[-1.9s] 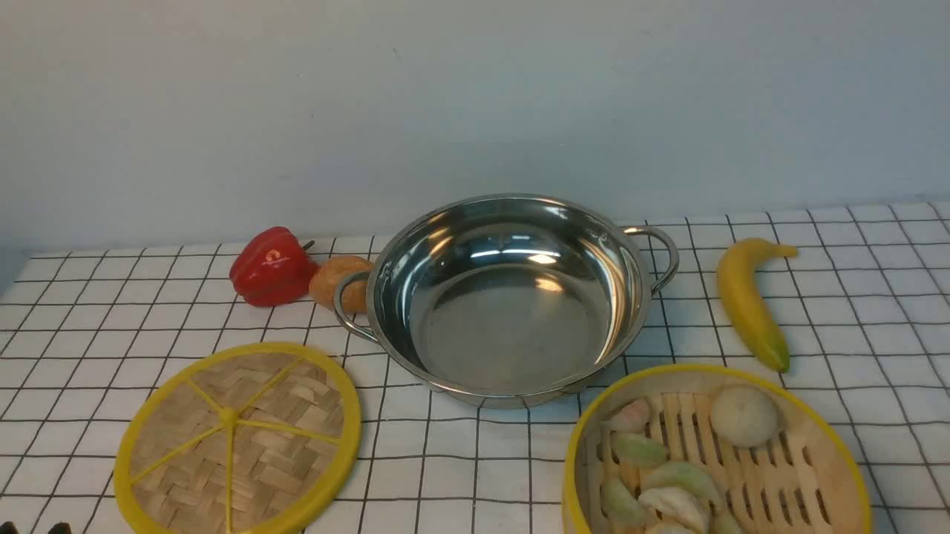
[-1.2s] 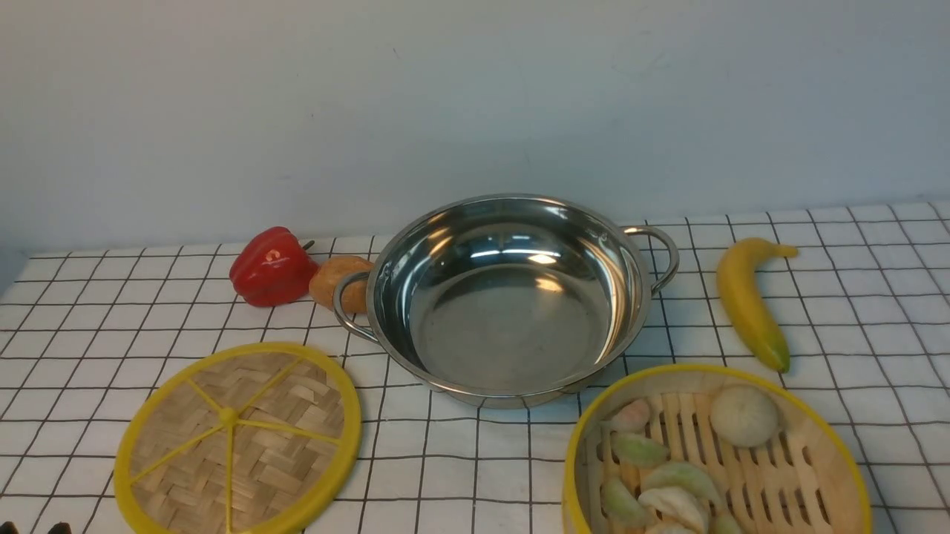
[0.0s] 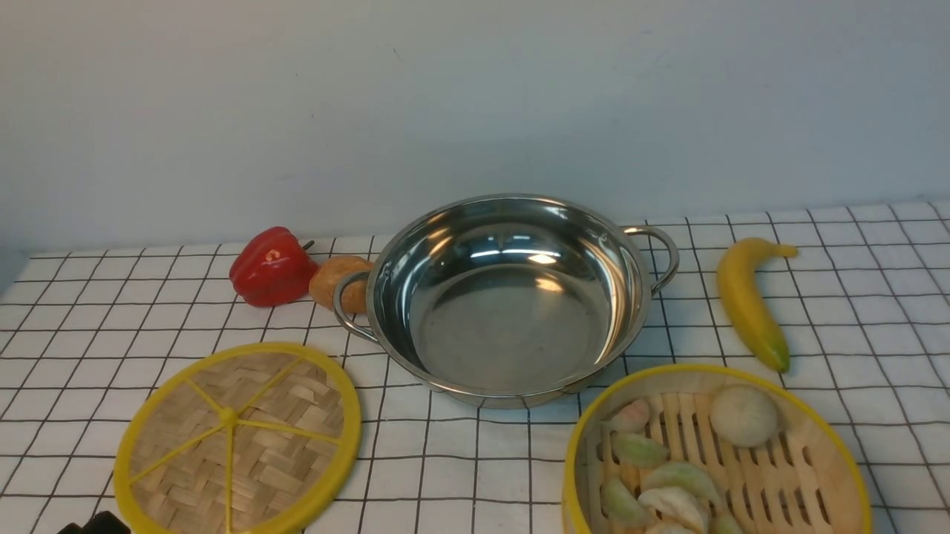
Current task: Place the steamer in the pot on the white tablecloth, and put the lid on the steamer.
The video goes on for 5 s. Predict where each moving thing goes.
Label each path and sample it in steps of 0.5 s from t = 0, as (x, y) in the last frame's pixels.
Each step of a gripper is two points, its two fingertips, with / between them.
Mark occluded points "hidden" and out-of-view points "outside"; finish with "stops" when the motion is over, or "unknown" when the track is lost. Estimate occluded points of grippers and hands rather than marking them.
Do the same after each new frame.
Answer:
robot's left gripper: outside/(115, 530) (81, 521)/(98, 506) outside (152, 369)/(186, 371) (174, 442)/(206, 448) outside/(38, 458) (95, 435)/(129, 431) (107, 422)/(137, 410) stops
robot's right gripper: outside outside outside outside outside (933, 415)/outside (908, 379)/(940, 380) (891, 404)/(923, 406) (740, 430)/(768, 421) (879, 410)/(915, 397) (842, 414)/(874, 403)

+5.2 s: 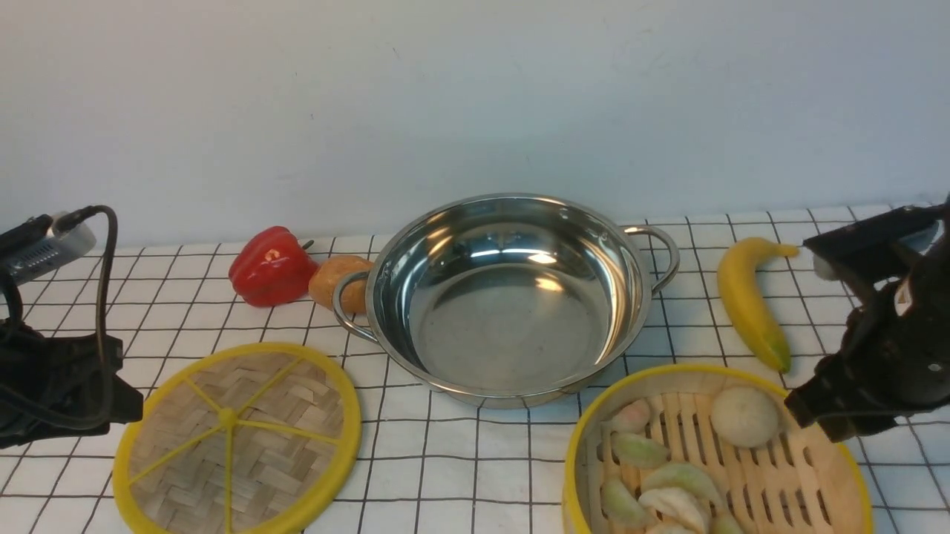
yellow-rimmed bamboo steamer: (717, 487) (717, 487) (717, 487) (717, 487) (717, 487) (724, 490) (761, 494) (796, 443) (748, 371) (617, 252) (553, 241)
robot's right gripper: (831, 425)/(862, 414) (828, 456)/(857, 445) (824, 466)/(853, 457) (820, 457)/(848, 449) (823, 453)/(852, 444) (825, 469)/(849, 462) (871, 481)/(881, 478) (930, 395)/(943, 392) (872, 327)/(884, 325) (736, 204)/(747, 204) (614, 206)/(624, 206)

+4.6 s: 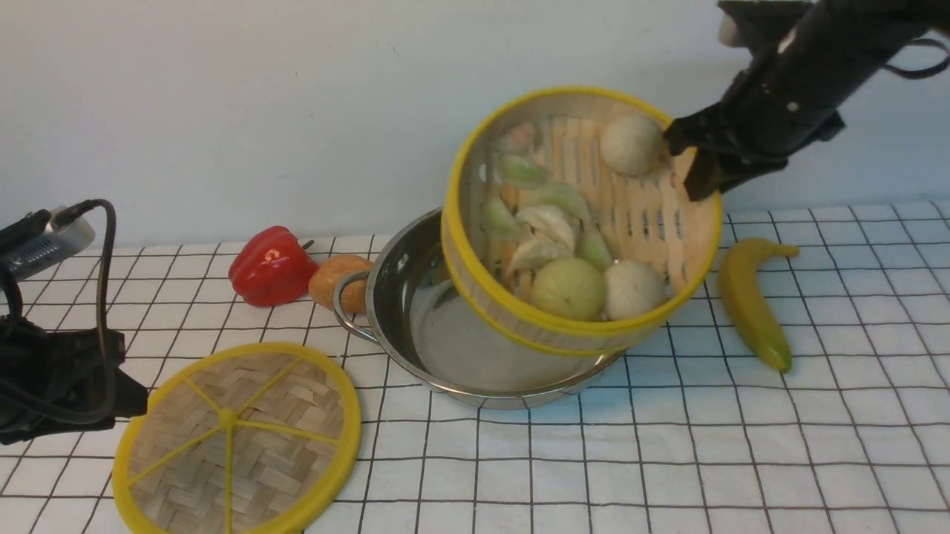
yellow-rimmed bamboo steamer: (582, 221) (542, 248) (513, 270) (512, 275) (510, 281) (508, 286) stops
robot's left gripper: (111, 413)/(141, 401) (117, 408)/(146, 395) (117, 408)/(146, 395) (117, 408)/(146, 395) (117, 408)/(146, 395) (117, 408)/(146, 395) (117, 408)/(146, 395) (136, 394)/(163, 382) (203, 389)/(232, 387) (180, 407)/(210, 405) (203, 423)/(231, 420)
robot's right gripper: (692, 192)/(702, 191) (610, 210)/(619, 209) (605, 246)/(614, 246) (599, 258)/(608, 257) (601, 264)/(610, 264) (591, 263)/(606, 263) (579, 252)/(608, 252) (596, 162)/(627, 162) outside outside outside

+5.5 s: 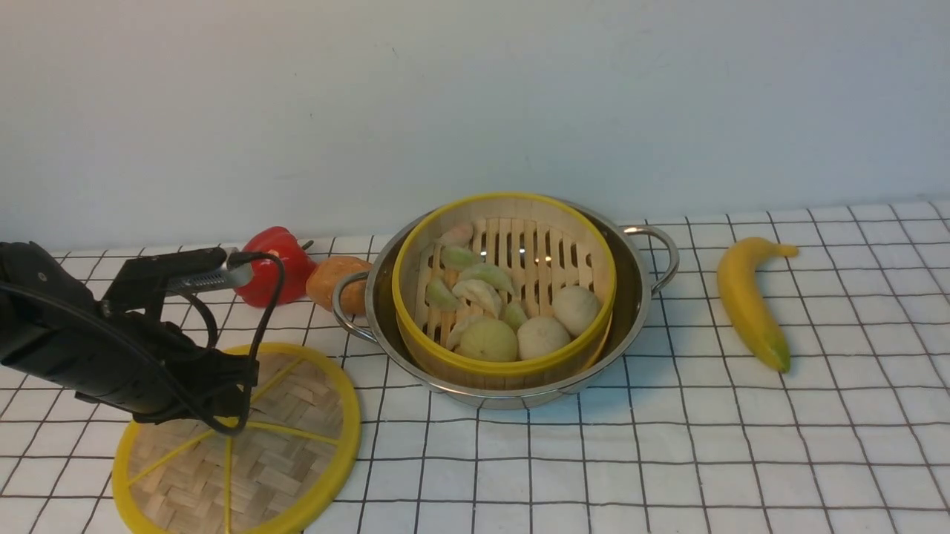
yellow-rimmed woven lid: (237, 442) (237, 442) (234, 438) (208, 407) (183, 375) (370, 254) (469, 268) (491, 275) (502, 271) stops
robot's left gripper: (218, 406)/(241, 403) (214, 404)/(243, 401) (221, 419)/(250, 416) (224, 414)/(239, 413) (168, 336)/(186, 335) (358, 192)/(373, 195) (473, 237)/(487, 243) (486, 234)/(499, 240) (500, 234)/(513, 240) stops

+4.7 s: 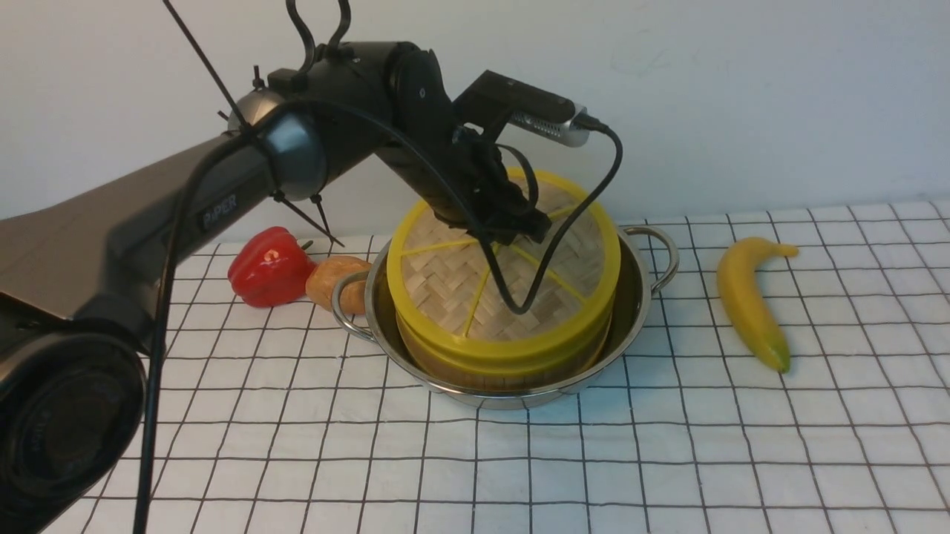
robot's left gripper: (503, 229)/(516, 235) (503, 229)/(516, 235) (503, 229)/(516, 235) (506, 240)/(519, 246) (508, 240)/(520, 246) (508, 241)/(520, 247) (507, 241)/(520, 247) (505, 241)/(519, 248) (488, 231)/(534, 253) (448, 116)/(476, 133) outside

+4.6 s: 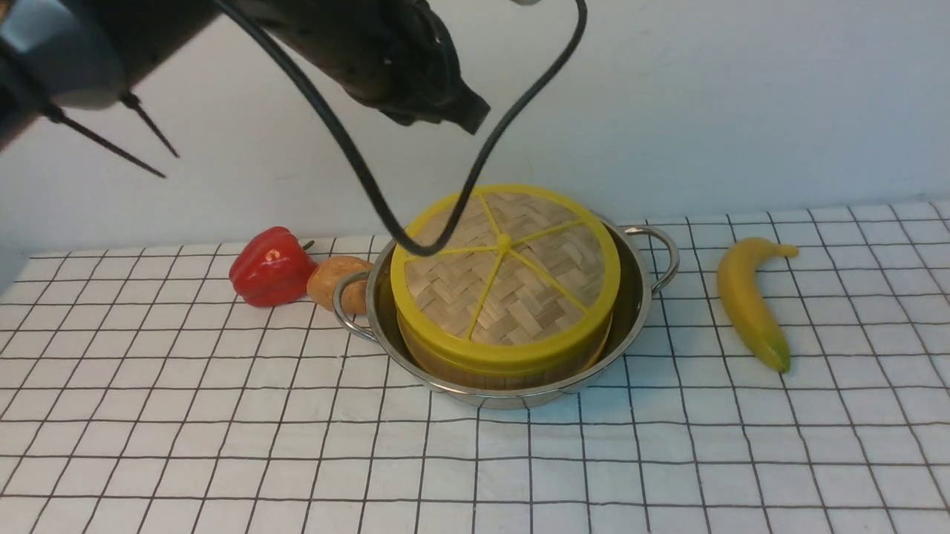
robot's left gripper: (435, 104)/(446, 110) outside outside outside outside outside outside outside outside stops

